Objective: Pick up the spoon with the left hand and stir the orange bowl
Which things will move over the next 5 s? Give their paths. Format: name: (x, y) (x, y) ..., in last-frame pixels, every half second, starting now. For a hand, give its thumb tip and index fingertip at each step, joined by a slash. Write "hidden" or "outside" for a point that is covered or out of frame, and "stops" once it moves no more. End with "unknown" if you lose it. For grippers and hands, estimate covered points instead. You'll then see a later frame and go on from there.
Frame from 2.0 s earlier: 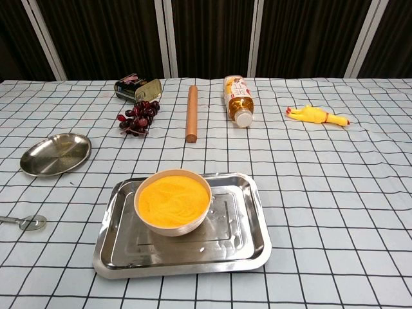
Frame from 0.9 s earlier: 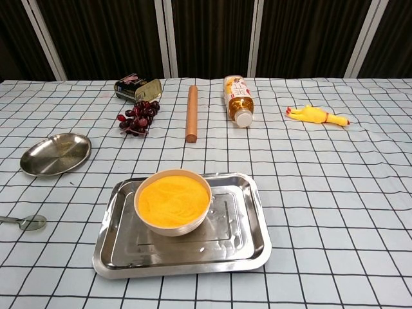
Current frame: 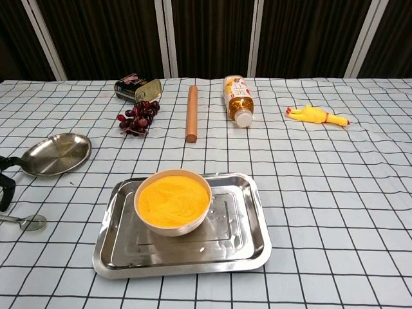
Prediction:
clear plastic spoon: (15, 221) (12, 223) (22, 207) (67, 175) (138, 179) (152, 190) stops
left robot hand: (0, 222)/(0, 207) (0, 221)/(0, 209) (5, 208)/(0, 198) (50, 177)/(39, 167) (116, 178)/(105, 167) (128, 194)/(121, 179) (113, 168)/(133, 106) (101, 162)/(95, 131) (113, 177)/(104, 154) (121, 184)/(112, 167) (124, 185)/(115, 171)

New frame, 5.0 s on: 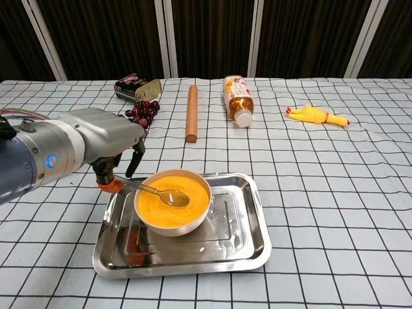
clear plastic spoon: (152, 190) (152, 190) (152, 192) (154, 172) (146, 164) (154, 149) (177, 150) (173, 149) (180, 162) (185, 165) (176, 151)
left robot hand: (124, 185)/(115, 171) (126, 187)/(118, 174) (127, 186)/(118, 176) (129, 164)/(120, 152) (124, 145)/(122, 134) (144, 125)/(148, 119) (174, 128)/(181, 123) (170, 128)/(178, 123) (179, 142)/(187, 136) (184, 145)/(192, 139) (173, 129)/(182, 122)

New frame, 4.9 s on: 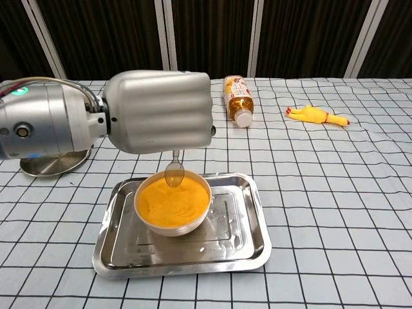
clear plastic spoon: (176, 150) (173, 154) (182, 163) (191, 161) (192, 161) (171, 160) (185, 176) (176, 180) (168, 172) (178, 166) (174, 178)
left robot hand: (174, 127)/(182, 121) (172, 133)/(180, 127) (181, 144)/(190, 137) (188, 141)/(196, 135) (186, 140)/(195, 134) (164, 136)/(173, 130) (177, 151)/(185, 145) (166, 151)/(174, 145) (158, 143)/(166, 137) (174, 137)/(182, 130) (169, 151)/(177, 144)

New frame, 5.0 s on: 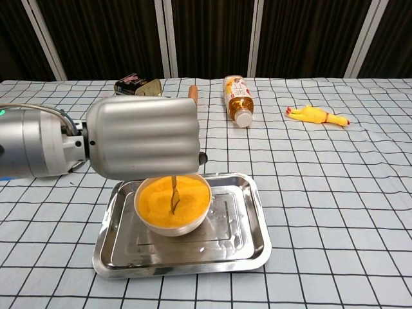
clear plastic spoon: (174, 178) (151, 159) (169, 145) (157, 141) (133, 113) (51, 91) (29, 120) (40, 126) (44, 133) (30, 150) (28, 149)
left robot hand: (169, 151)/(177, 144) (145, 131)/(154, 124) (162, 116)/(170, 108) (148, 113)/(156, 105) (122, 86)/(126, 78) (37, 71)/(39, 63) (12, 100)/(14, 92) (19, 110)/(23, 103) (24, 123)/(26, 116) (11, 131)/(7, 129) (2, 132)/(1, 123)

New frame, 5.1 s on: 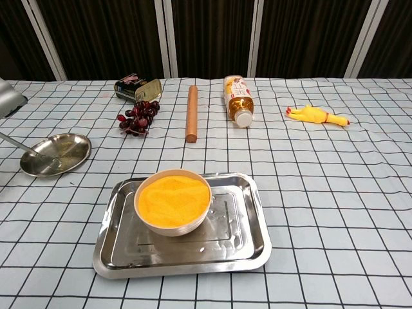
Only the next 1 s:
clear plastic spoon: (28, 149) (41, 163) (41, 163)
left robot hand: (0, 132)/(0, 122) (0, 132)/(0, 109) outside

